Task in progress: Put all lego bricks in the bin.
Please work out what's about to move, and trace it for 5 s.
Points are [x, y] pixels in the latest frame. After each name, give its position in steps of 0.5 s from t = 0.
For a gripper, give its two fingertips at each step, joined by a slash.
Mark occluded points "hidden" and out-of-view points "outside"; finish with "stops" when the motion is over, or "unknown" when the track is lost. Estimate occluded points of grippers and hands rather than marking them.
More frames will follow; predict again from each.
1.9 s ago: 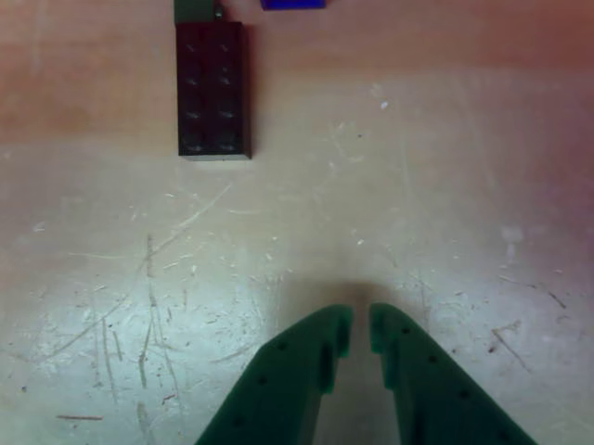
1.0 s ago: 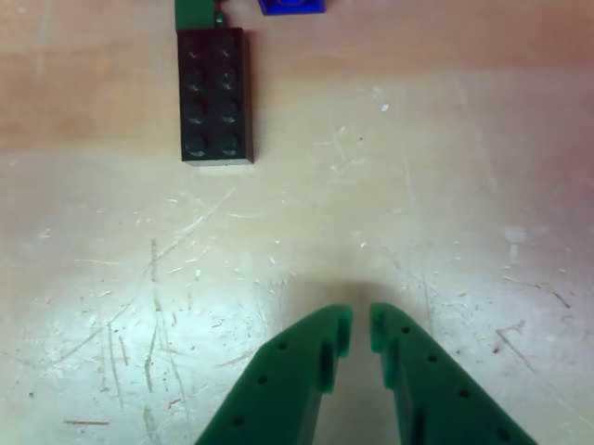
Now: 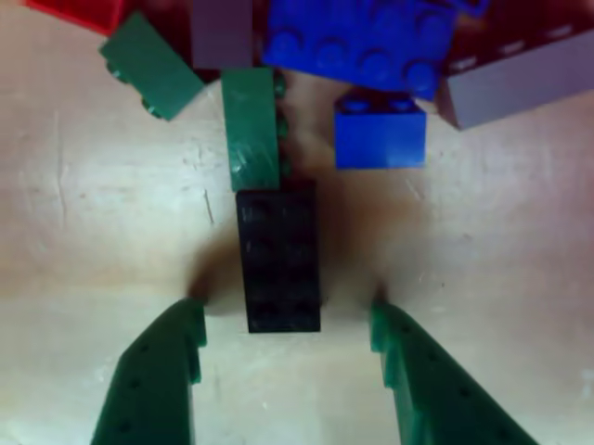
black 2x4 brick: [279, 260] [337, 325] [337, 326] [329, 240] hidden hidden hidden hidden hidden [249, 252] hidden
small green brick: [151, 67] [231, 164] hidden hidden [235, 160] [266, 242] [312, 311] [351, 325] [360, 333] [366, 337] hidden
red 2x4 brick: [79, 9] [187, 59] hidden hidden [176, 79] [204, 154] [253, 200] [296, 184] hidden hidden hidden
green three-stud brick: [253, 129] [305, 183] hidden hidden [298, 157] [331, 236] [396, 291] [456, 283] hidden hidden hidden
blue 2x2 brick: [380, 133] [416, 212] hidden hidden [387, 157] [428, 240] [486, 293] [525, 277] hidden hidden hidden
gray 2x4 brick: [522, 74] [536, 158] hidden hidden [486, 83] [528, 176] [570, 239] [588, 230] hidden hidden hidden
long dark gray brick: [223, 28] [275, 56] hidden hidden [241, 54] [274, 114] [332, 147] [381, 128] hidden hidden hidden
blue 2x4 brick: [358, 39] [397, 124] hidden hidden [357, 94] [401, 176] [463, 226] [507, 210] hidden hidden hidden
small black brick: hidden [543, 82] hidden hidden [466, 30] [524, 113] [568, 176] hidden hidden hidden hidden
small red brick: hidden [368, 2] hidden hidden [295, 1] [344, 59] [413, 90] [461, 70] hidden hidden hidden
white 2x6 plate: hidden [401, 37] hidden hidden [342, 26] [404, 59] [472, 78] [506, 70] hidden hidden hidden
light gray 2x4 brick: hidden [423, 28] hidden hidden [355, 22] [417, 84] [494, 115] [538, 93] hidden hidden hidden
blue square brick: [469, 5] [484, 64] hidden hidden [412, 30] [468, 112] [538, 162] [579, 144] hidden hidden hidden
gray 2x2 brick: hidden hidden hidden hidden hidden hidden [415, 13] [464, 6] hidden hidden hidden
long blue brick: hidden [548, 19] hidden hidden hidden hidden [559, 115] hidden hidden hidden hidden
green gripper: [197, 300]/[377, 304] [295, 300]/[378, 303] [294, 300]/[379, 305] [89, 322]/[377, 304] [159, 305]/[377, 304] [217, 298]/[377, 305] [269, 299]/[377, 304] [259, 306]/[377, 304] [120, 319]/[377, 304] [72, 323]/[377, 305] [158, 314]/[377, 304]

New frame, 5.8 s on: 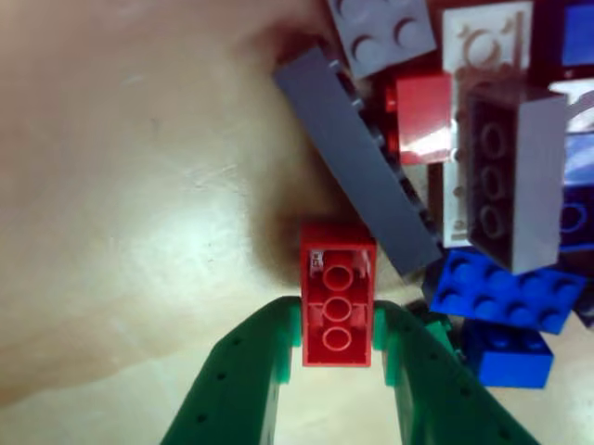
black 2x4 brick: hidden [277, 175] [221, 315] hidden hidden hidden hidden hidden hidden hidden [267, 210]
small green brick: hidden [389, 276] hidden hidden hidden hidden hidden hidden hidden hidden [411, 319]
red 2x4 brick: [338, 296] [336, 297] [280, 364] hidden hidden hidden hidden hidden hidden hidden [376, 229]
green three-stud brick: [436, 340] hidden [528, 186] [449, 198] [336, 235] [291, 258] [359, 172] [255, 293] [279, 280] [302, 267] [326, 254]
blue 2x2 brick: [508, 354] hidden [575, 181] [507, 197] [407, 242] [363, 264] [426, 151] [323, 272] hidden hidden hidden
gray 2x4 brick: [588, 306] hidden hidden hidden [549, 193] [535, 227] [550, 148] [503, 225] hidden hidden hidden
long dark gray brick: [360, 159] hidden [497, 44] [427, 42] [325, 52] [288, 68] [355, 35] [162, 93] hidden hidden hidden
blue 2x4 brick: [506, 291] hidden [564, 134] [506, 140] [426, 175] [403, 204] [465, 99] [361, 210] hidden hidden hidden
small black brick: hidden hidden hidden hidden [563, 106] [545, 147] [567, 68] [488, 142] hidden hidden hidden
small red brick: [420, 119] hidden [530, 19] hidden hidden [322, 20] hidden [218, 39] hidden hidden hidden
white 2x6 plate: [485, 123] hidden [562, 46] [498, 43] [416, 52] [395, 65] [433, 18] [297, 60] hidden hidden hidden
light gray 2x4 brick: [518, 178] hidden [577, 44] [530, 44] [464, 61] [440, 79] [462, 17] [320, 74] hidden hidden hidden
blue square brick: [571, 217] hidden hidden hidden [509, 104] [489, 140] [528, 46] [420, 139] hidden hidden hidden
long blue brick: [581, 159] hidden hidden hidden [556, 44] [536, 104] hidden [463, 67] hidden hidden hidden
long brown brick: [575, 104] hidden hidden hidden hidden [546, 37] hidden [483, 17] hidden hidden hidden
green gripper: [296, 299]/[378, 303] [294, 300]/[377, 305] [211, 302]/[376, 304] [152, 304]/[376, 304] [180, 303]/[377, 304] [255, 300]/[378, 304] [278, 300]/[377, 304] [182, 300]/[377, 303] [161, 303]/[377, 303] [139, 306]/[377, 304] [118, 309]/[377, 304]

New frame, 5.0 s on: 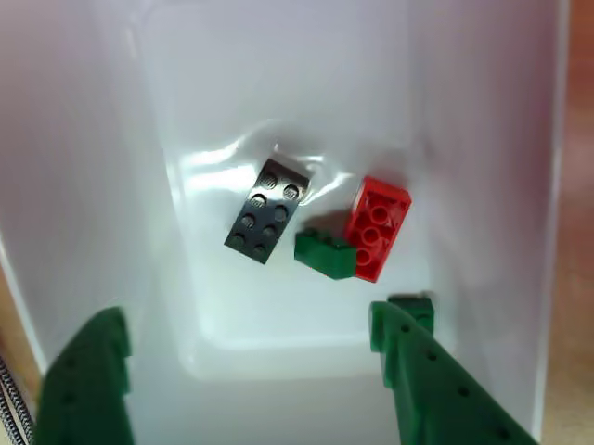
black 2x4 brick: [267, 210] [133, 389] hidden hidden [270, 284] [263, 269] hidden hidden hidden hidden [248, 202]
small green brick: [411, 319] hidden hidden hidden [377, 364] hidden hidden hidden hidden hidden [405, 293]
red 2x4 brick: [376, 229] [196, 391] hidden hidden [339, 287] [355, 275] hidden hidden hidden [313, 376] [359, 209]
green three-stud brick: [326, 254] [164, 405] hidden hidden [304, 297] [308, 295] hidden hidden hidden hidden [302, 222]
blue 2x2 brick: hidden [419, 131] [300, 241] [296, 327] [336, 326] [216, 246] hidden hidden hidden [184, 361] [167, 183]
gray 2x4 brick: hidden [562, 119] [509, 186] [505, 224] hidden hidden [263, 103] [301, 203] [342, 305] [330, 299] [272, 274]
long dark gray brick: hidden [363, 39] [192, 112] [183, 162] hidden hidden [17, 137] [17, 262] [100, 315] [406, 51] hidden
blue 2x4 brick: hidden [479, 90] [369, 184] [360, 233] hidden hidden [133, 124] [115, 227] [183, 270] [501, 54] hidden
small black brick: hidden hidden [478, 117] [460, 176] hidden hidden [206, 50] [194, 166] [262, 229] [556, 35] hidden
small red brick: hidden hidden [232, 64] [229, 122] hidden hidden hidden hidden hidden [423, 24] hidden
white 2x6 plate: hidden [436, 21] [303, 60] [300, 85] hidden hidden [60, 44] [41, 164] [116, 227] [461, 23] hidden
light gray 2x4 brick: hidden [452, 17] [319, 84] [307, 129] hidden hidden [39, 46] [24, 167] [106, 229] [463, 17] hidden
blue square brick: hidden [518, 32] [416, 113] [400, 172] hidden hidden [140, 55] [111, 156] [174, 204] [512, 11] hidden
gray 2x2 brick: hidden hidden hidden [186, 39] hidden hidden hidden hidden hidden [395, 5] hidden
long blue brick: hidden hidden [447, 61] [426, 114] hidden hidden [130, 6] [102, 101] [74, 197] hidden hidden
long brown brick: hidden hidden hidden [469, 59] hidden hidden hidden hidden [97, 125] hidden hidden
small blue brick: hidden hidden hidden [357, 24] hidden hidden hidden hidden [13, 79] hidden hidden
green gripper: [118, 309]/[377, 304] [135, 306]/[377, 304] [171, 301]/[377, 303] [240, 299]/[377, 304] [295, 300]/[377, 305] [127, 312]/[376, 304] [107, 310]/[377, 303] [208, 305]/[376, 303] [306, 301]/[377, 304] [261, 305]/[379, 305] [106, 310]/[376, 304]

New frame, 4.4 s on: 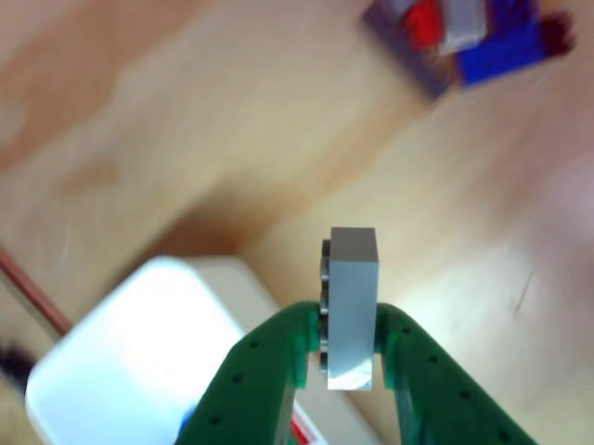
black 2x4 brick: hidden [248, 202] hidden hidden hidden [209, 351] [230, 262] [128, 436] hidden hidden [162, 362]
small green brick: hidden [405, 293] hidden hidden hidden hidden [420, 308] hidden hidden hidden [277, 436]
red 2x4 brick: [298, 432] [355, 222] hidden hidden hidden hidden [337, 288] [213, 441] hidden hidden hidden
green three-stud brick: hidden [302, 222] hidden hidden hidden hidden [336, 210] hidden hidden hidden hidden
blue 2x2 brick: [189, 420] [168, 197] hidden hidden hidden [149, 333] [206, 133] hidden hidden hidden [123, 352]
gray 2x4 brick: [350, 308] [277, 276] hidden hidden hidden hidden [288, 255] hidden hidden hidden [181, 415]
long dark gray brick: [406, 51] hidden [173, 70] [330, 206] [345, 260] [341, 240] [281, 270] [184, 426] hidden hidden [212, 343]
blue 2x4 brick: [501, 54] hidden [317, 102] [472, 300] [453, 310] hidden hidden [507, 197] [261, 205] [284, 251] [326, 299]
small black brick: [556, 35] hidden [400, 91] [566, 322] [549, 363] hidden hidden hidden [373, 245] hidden hidden
small red brick: [423, 24] hidden [206, 29] [403, 188] [462, 204] hidden hidden [498, 118] [223, 97] [368, 67] [543, 36]
white 2x6 plate: [461, 23] hidden [269, 32] [506, 125] [529, 95] hidden hidden hidden [269, 44] hidden hidden
light gray 2x4 brick: [463, 17] hidden [269, 30] [510, 178] [554, 128] hidden hidden hidden [299, 35] hidden hidden
blue square brick: [512, 11] hidden [350, 33] [553, 250] [550, 309] hidden hidden hidden [354, 185] hidden hidden
gray 2x2 brick: [395, 5] hidden hidden [396, 85] hidden [585, 26] hidden hidden hidden hidden hidden
long blue brick: hidden hidden hidden [577, 181] hidden hidden hidden hidden [474, 64] hidden hidden
long brown brick: hidden hidden hidden [588, 116] hidden hidden hidden hidden [487, 14] hidden hidden
green gripper: [315, 303]/[380, 305] [114, 311]/[376, 304] [124, 306]/[377, 303] [166, 299]/[378, 305] [305, 299]/[378, 304] [279, 301]/[378, 304] [173, 302]/[376, 303] [113, 309]/[376, 304] [145, 304]/[377, 304] [210, 303]/[378, 304] [276, 302]/[378, 305]

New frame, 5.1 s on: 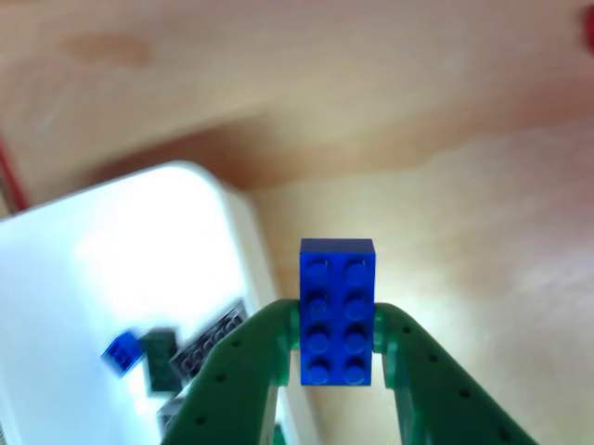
black 2x4 brick: [162, 362] [261, 222] hidden hidden hidden hidden hidden hidden [210, 250] hidden hidden
small green brick: [277, 436] [399, 322] hidden hidden hidden hidden hidden hidden [371, 364] hidden hidden
red 2x4 brick: hidden [285, 323] [152, 424] hidden hidden hidden hidden hidden [343, 282] hidden hidden
green three-stud brick: hidden [243, 326] [126, 427] hidden hidden hidden hidden hidden [281, 284] hidden hidden
blue 2x2 brick: [123, 352] [132, 286] [7, 410] hidden hidden hidden hidden hidden [156, 233] hidden hidden
gray 2x4 brick: [181, 415] [285, 287] hidden hidden hidden hidden hidden hidden [244, 327] hidden hidden
long dark gray brick: [212, 343] [245, 282] [107, 397] hidden hidden hidden hidden hidden [293, 229] hidden hidden
blue 2x4 brick: [337, 311] [336, 311] hidden hidden hidden hidden hidden hidden [208, 356] hidden hidden
small black brick: hidden hidden [493, 97] [369, 160] [359, 243] [348, 326] [329, 329] [308, 312] [287, 295] hidden hidden
small red brick: [589, 28] hidden [397, 21] [237, 50] [216, 93] [195, 137] hidden hidden hidden hidden [271, 244]
white 2x6 plate: hidden hidden [443, 11] [287, 28] [262, 47] [237, 66] hidden hidden hidden hidden [309, 135]
light gray 2x4 brick: hidden hidden hidden [296, 15] [274, 34] [253, 54] hidden hidden hidden hidden [343, 161]
blue square brick: hidden hidden [487, 39] [367, 75] [390, 121] [414, 167] hidden hidden hidden hidden [478, 296]
long blue brick: hidden hidden hidden [427, 28] [423, 63] [419, 99] hidden hidden hidden hidden [490, 236]
long brown brick: hidden hidden hidden hidden hidden [469, 53] hidden hidden hidden hidden [518, 188]
small blue brick: hidden hidden hidden hidden hidden [309, 14] hidden hidden hidden hidden [413, 125]
green gripper: [294, 301]/[379, 305] [211, 306]/[377, 304] [90, 314]/[377, 303] [123, 310]/[377, 303] [194, 305]/[377, 303] [264, 300]/[378, 304] [241, 300]/[377, 304] [194, 302]/[377, 303] [148, 303]/[376, 303] [158, 302]/[376, 303] [175, 299]/[377, 302]

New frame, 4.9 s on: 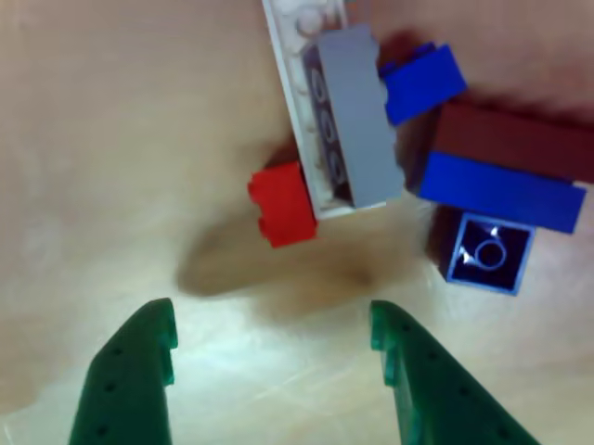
black 2x4 brick: hidden hidden hidden [177, 148] [167, 214] hidden hidden hidden hidden [288, 298] hidden
small green brick: hidden hidden hidden [302, 299] [302, 343] hidden hidden hidden hidden [378, 439] hidden
red 2x4 brick: hidden hidden hidden [305, 222] [284, 267] hidden hidden [6, 387] hidden [378, 382] hidden
green three-stud brick: hidden hidden hidden [241, 202] [230, 256] hidden hidden hidden hidden [342, 351] hidden
blue 2x2 brick: hidden hidden hidden [124, 111] [118, 188] hidden hidden hidden hidden [255, 272] hidden
gray 2x4 brick: hidden hidden hidden [190, 235] [186, 291] hidden hidden hidden hidden [295, 382] hidden
long dark gray brick: hidden hidden hidden [270, 153] [251, 210] hidden hidden [23, 345] [102, 390] [369, 310] hidden
blue 2x4 brick: hidden hidden hidden [145, 255] [147, 313] hidden hidden hidden hidden [232, 394] hidden
small black brick: hidden hidden hidden [234, 208] [223, 261] hidden hidden hidden hidden [329, 355] hidden
small red brick: [282, 204] [272, 283] [274, 332] [275, 342] [231, 360] hidden hidden hidden hidden [308, 437] hidden
white 2x6 plate: [321, 97] [321, 181] [336, 239] [339, 250] [294, 274] hidden hidden hidden [103, 430] [386, 399] hidden
light gray 2x4 brick: [355, 118] [338, 205] [332, 259] [445, 124] [446, 121] [125, 142] [186, 236] [299, 281] [341, 259] [277, 292] [25, 417]
blue square brick: [488, 253] [518, 283] [569, 267] hidden hidden hidden hidden hidden hidden hidden hidden
gray 2x2 brick: hidden [281, 48] [417, 106] hidden hidden hidden hidden hidden hidden hidden [519, 51]
long blue brick: [501, 192] [525, 230] [568, 221] hidden hidden hidden hidden hidden hidden hidden hidden
long brown brick: [522, 142] [543, 190] [575, 192] hidden hidden hidden hidden hidden hidden hidden hidden
small blue brick: [422, 83] [466, 126] [533, 126] hidden hidden hidden hidden hidden hidden hidden hidden
green gripper: [167, 300]/[377, 302] [203, 299]/[377, 303] [237, 299]/[378, 305] [244, 298]/[378, 305] [38, 326]/[376, 304] [100, 312]/[376, 304] [155, 303]/[376, 303] [250, 298]/[376, 303] [314, 301]/[377, 303] [276, 302]/[376, 303] [127, 307]/[376, 304]

